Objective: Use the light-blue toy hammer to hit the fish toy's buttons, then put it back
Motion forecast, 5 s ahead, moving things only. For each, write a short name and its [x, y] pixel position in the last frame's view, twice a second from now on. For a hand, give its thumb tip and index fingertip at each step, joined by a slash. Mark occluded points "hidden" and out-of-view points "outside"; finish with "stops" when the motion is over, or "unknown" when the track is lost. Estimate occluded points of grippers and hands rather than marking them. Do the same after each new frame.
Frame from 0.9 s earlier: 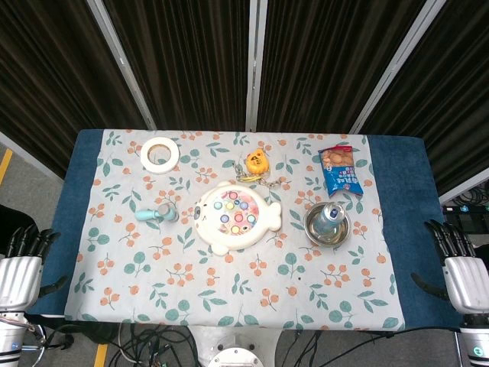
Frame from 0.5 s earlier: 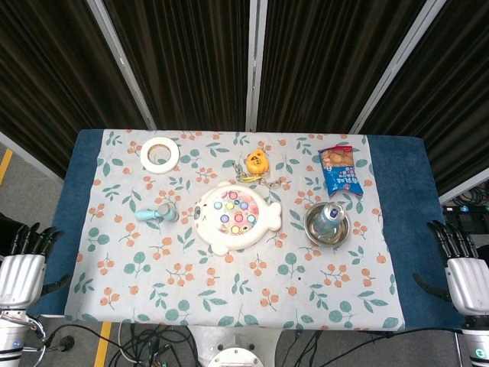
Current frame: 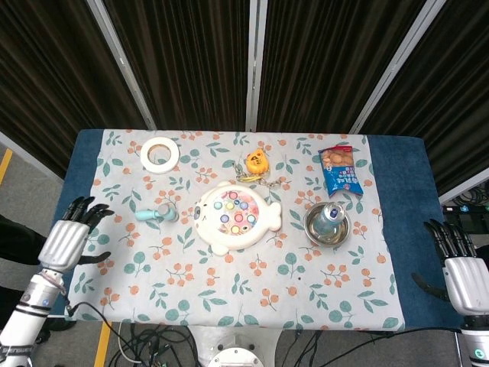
light-blue toy hammer: [159, 214] [159, 214] [159, 214] [159, 214] [159, 214] [159, 214] [159, 214] [159, 213] [167, 207] [187, 200] [201, 200]
left robot hand: [109, 254]/[113, 213] [141, 228]/[146, 196] [151, 222]/[156, 199] [158, 222]/[161, 203] [161, 220]/[162, 203] [162, 219]/[161, 203] [163, 219]/[161, 204] [163, 217]/[160, 202] [170, 212]/[170, 197] [188, 204]/[190, 190] [202, 204]/[206, 190]

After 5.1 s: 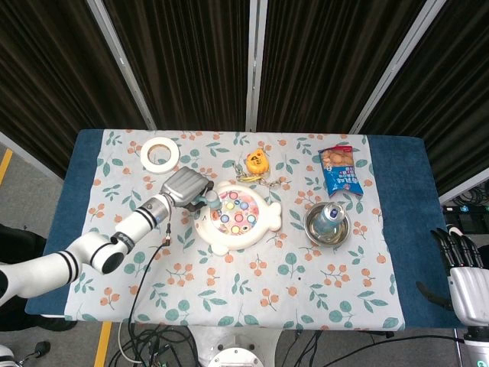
light-blue toy hammer: [203, 200] [206, 205] [211, 211] [214, 211] [219, 209] [228, 211] [231, 214] [207, 206] [172, 210] [164, 215] [165, 219]
left robot hand: [204, 204]/[209, 190] [207, 210]/[212, 196] [212, 217]/[219, 203] [215, 217]/[222, 202] [219, 215]/[228, 200] [227, 216]/[236, 202] [231, 219]/[241, 205] [207, 214]/[213, 198] [175, 216]/[177, 200] [167, 220]/[168, 205] [167, 219]/[170, 206]
right robot hand: [417, 282]/[431, 231] [418, 283]/[433, 232] [419, 283]/[435, 233] [420, 284]/[436, 234] [422, 285]/[437, 234] [424, 286]/[440, 235] [426, 287]/[444, 236] [424, 285]/[440, 234] stops

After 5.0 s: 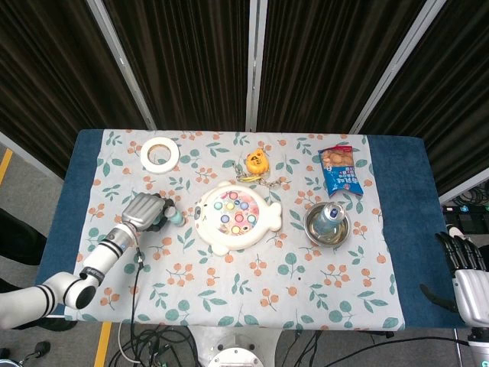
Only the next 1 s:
left robot hand: [167, 219]/[170, 206] [167, 224]/[173, 205] [129, 202]/[132, 177]

